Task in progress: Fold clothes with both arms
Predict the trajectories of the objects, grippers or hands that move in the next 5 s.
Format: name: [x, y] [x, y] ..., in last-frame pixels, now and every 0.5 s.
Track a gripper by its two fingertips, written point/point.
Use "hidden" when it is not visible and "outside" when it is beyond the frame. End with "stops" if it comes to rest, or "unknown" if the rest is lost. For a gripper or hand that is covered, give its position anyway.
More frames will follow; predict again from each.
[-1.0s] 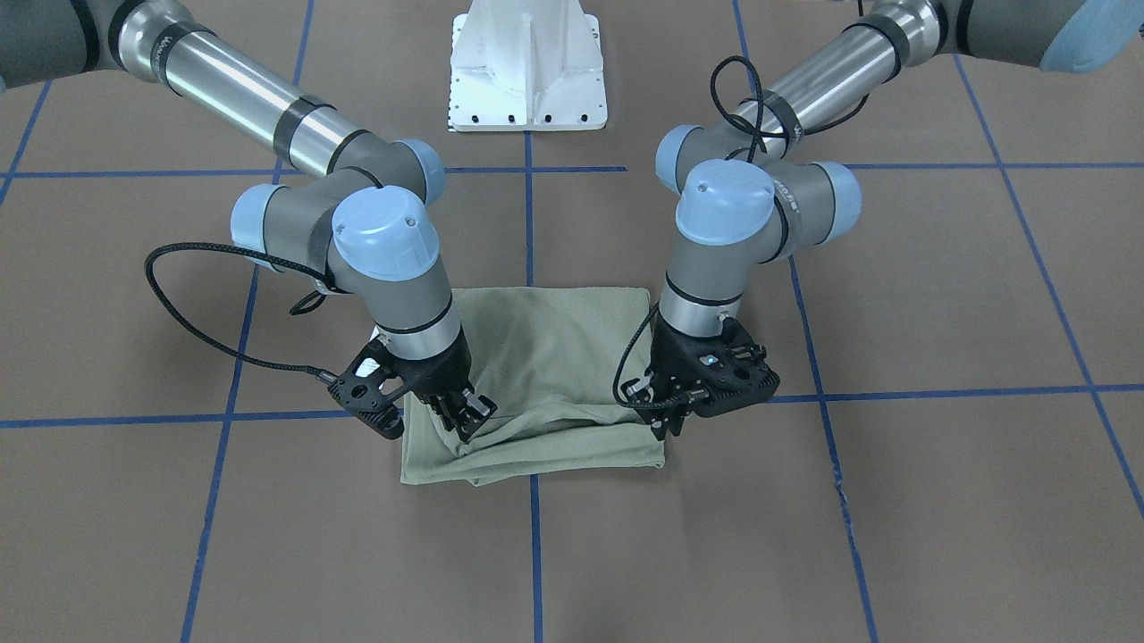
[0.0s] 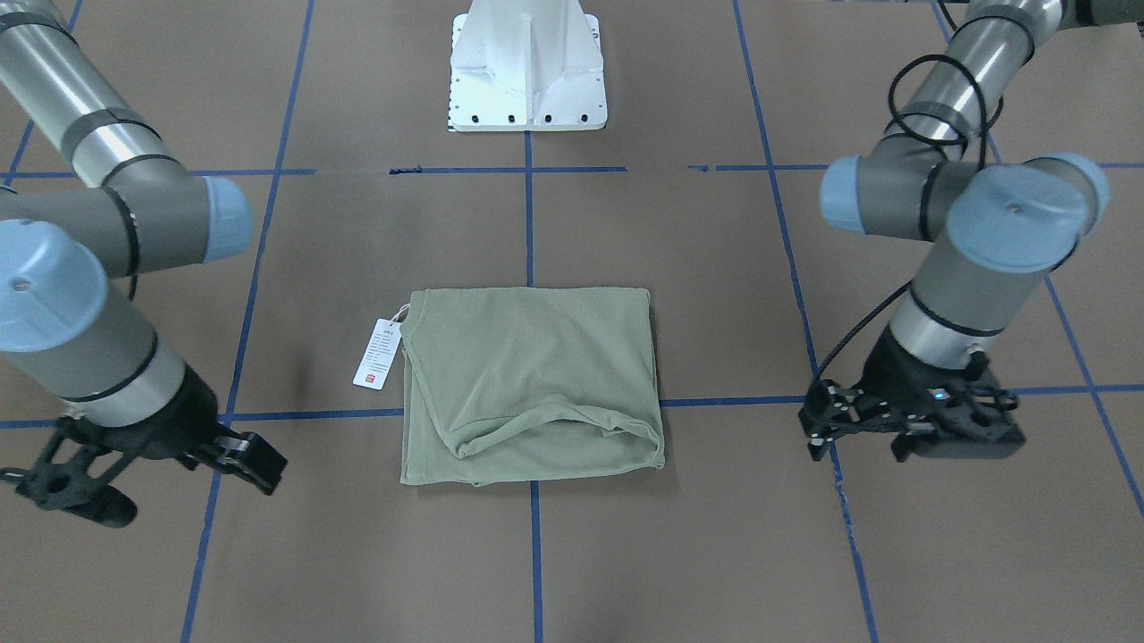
robot's left gripper: [879, 457]/[803, 457] outside/[1082, 405] outside outside outside outside outside outside outside outside outside
robot's right gripper: [283, 488]/[214, 464] outside outside outside outside outside outside outside outside stops

